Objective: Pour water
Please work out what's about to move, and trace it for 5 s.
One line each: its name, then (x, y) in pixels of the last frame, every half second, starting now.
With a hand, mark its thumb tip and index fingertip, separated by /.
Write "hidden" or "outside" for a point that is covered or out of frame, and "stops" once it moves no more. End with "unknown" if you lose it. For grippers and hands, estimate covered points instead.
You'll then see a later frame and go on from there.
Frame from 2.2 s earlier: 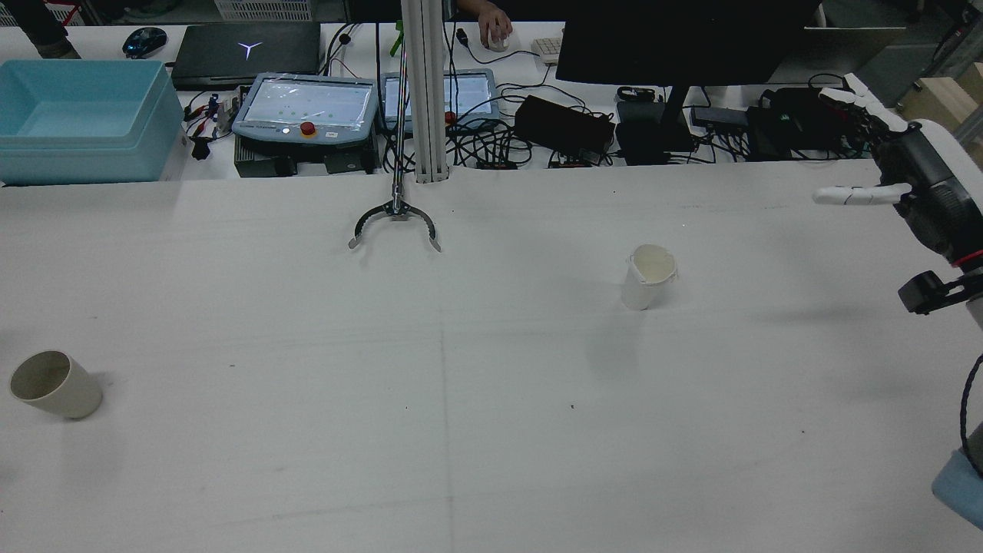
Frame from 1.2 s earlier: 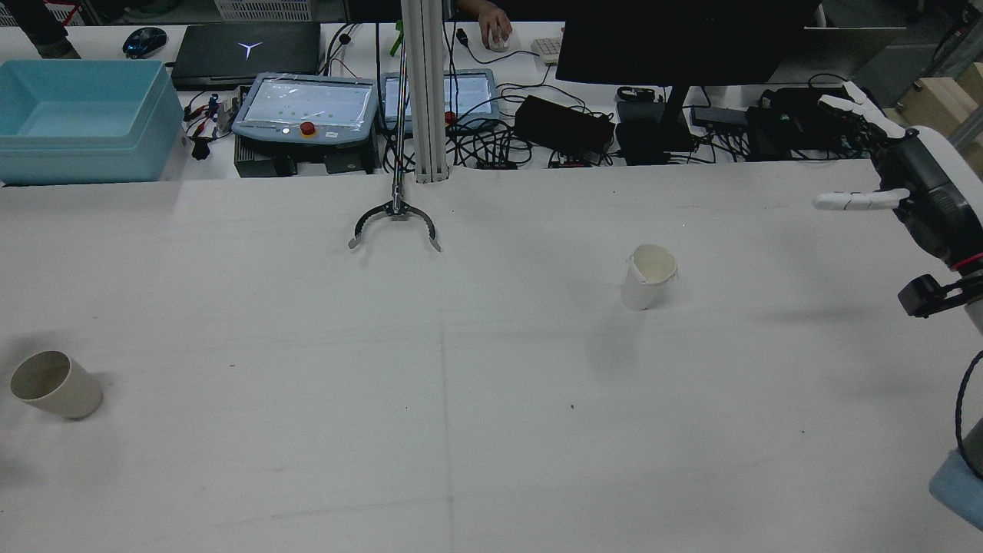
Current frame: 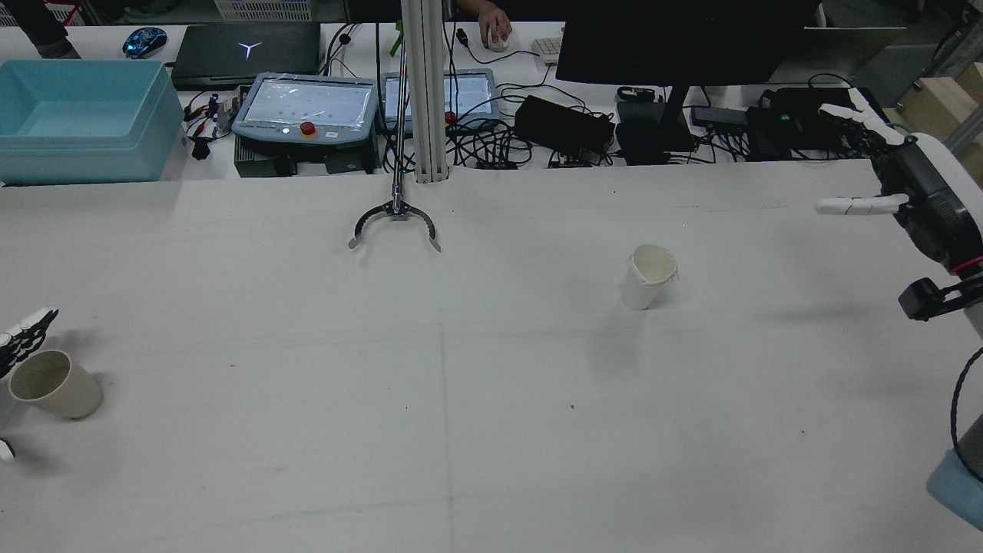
beige cup: (57, 384) (58, 384) (58, 384) (51, 391) (42, 388) (33, 378) (24, 372) (13, 372) (8, 375) stops
left robot hand: (14, 458)/(55, 309) (37, 451)/(81, 306) (48, 450)/(87, 309) (54, 448)/(86, 354) (59, 433)/(80, 369) (61, 413)/(72, 362) (58, 400)/(61, 357) (44, 403)/(48, 358) (38, 404)/(43, 361) stops
right robot hand: (816, 206)/(820, 106) (816, 208)/(820, 109) (816, 209)/(820, 111) (816, 210)/(819, 112) (798, 214)/(800, 118) (774, 218)/(772, 125) (734, 242)/(731, 155) (674, 294)/(673, 220) (667, 299)/(669, 229) (656, 296)/(660, 229) (645, 293)/(650, 229)

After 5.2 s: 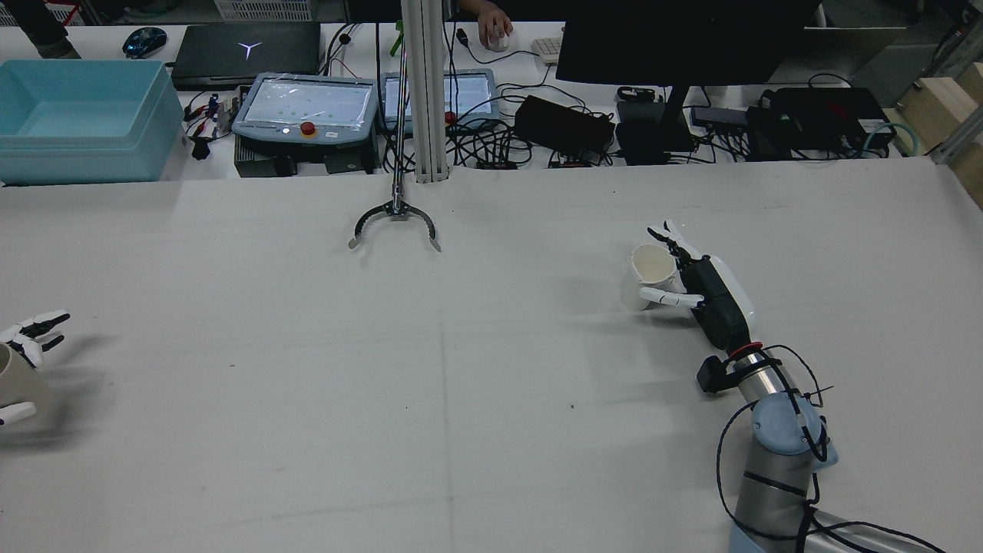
beige cup: (6, 379) (6, 379) (6, 379) (6, 379) (11, 376) (31, 363) (100, 337) (230, 325) (320, 339) (384, 359) (442, 378)
white paper cup: (648, 276) (648, 276) (648, 277) (651, 280) (655, 278) (663, 255) (685, 238) (700, 225) (666, 211) (612, 196) (560, 190)
left robot hand: (35, 409)/(40, 366) (35, 409)/(39, 366) (34, 409)/(38, 366) (34, 409)/(38, 366) (39, 406)/(44, 363) (62, 394)/(69, 350) (133, 369)/(143, 326) (262, 360)/(273, 318) (348, 377)/(360, 334) (409, 399)/(421, 353) (464, 419)/(478, 370)
right robot hand: (641, 292)/(647, 229) (634, 296)/(639, 235) (628, 299)/(632, 241) (628, 299)/(629, 250) (630, 294)/(627, 255) (638, 275)/(628, 240) (660, 261)/(645, 227) (674, 249)/(659, 210) (644, 243)/(623, 185) (596, 238)/(569, 157) (551, 240)/(516, 137)
human hand on the left: (511, 31)/(501, 41) (511, 31)/(501, 41) (511, 31)/(501, 41) (511, 29)/(499, 41) (496, 26)/(482, 40) (428, 21)/(415, 31) (400, 33)/(388, 46) (402, 37)/(393, 54) (403, 30)/(396, 46) (404, 24)/(397, 36) (405, 18)/(398, 28)
human hand on the right: outside outside outside outside (534, 19)/(544, 26) (493, 12)/(498, 21) (466, 15)/(469, 28) (460, 18)/(463, 34) stops

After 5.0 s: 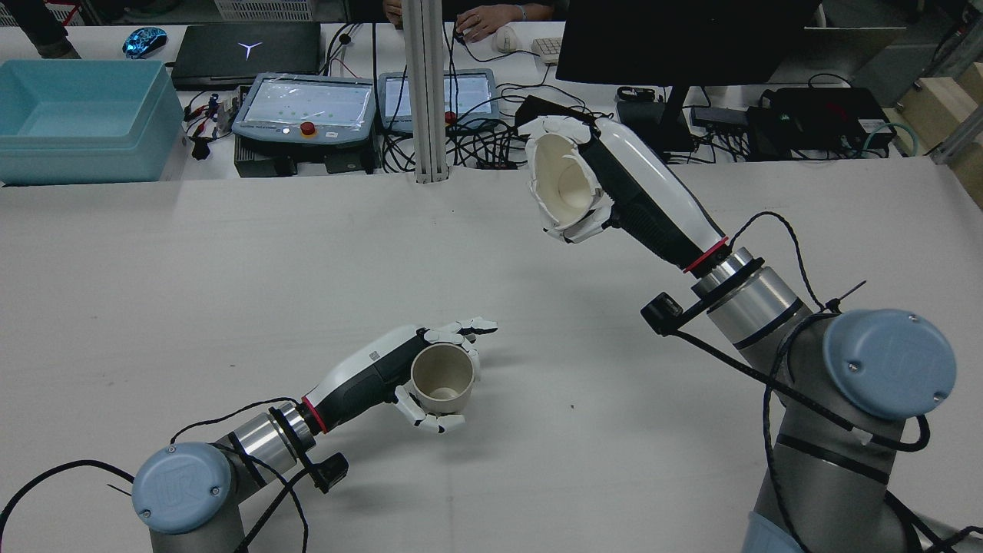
beige cup: (442, 378) (444, 377) (445, 375) (359, 359) (224, 335) (89, 311) (24, 307) (14, 318) (3, 329) (0, 343) (0, 348)
white paper cup: (564, 183) (525, 264) (490, 304) (538, 285) (632, 239) (726, 192) (763, 177) (756, 185) (750, 193) (744, 196) (742, 197)
left robot hand: (464, 419)/(478, 370) (465, 418)/(480, 369) (466, 417)/(481, 367) (384, 398)/(396, 350) (254, 370)/(262, 325) (125, 341)/(129, 301) (55, 334)/(60, 294) (31, 344)/(38, 301) (6, 354)/(16, 308) (0, 372)/(10, 314) outside
right robot hand: (553, 233)/(519, 131) (531, 308)/(480, 207) (502, 347)/(447, 248) (543, 326)/(494, 237) (623, 277)/(585, 200) (703, 227)/(675, 164) (734, 210)/(711, 155) (728, 219)/(706, 166) (722, 227)/(700, 177) (716, 229)/(695, 180) (713, 229)/(693, 180)

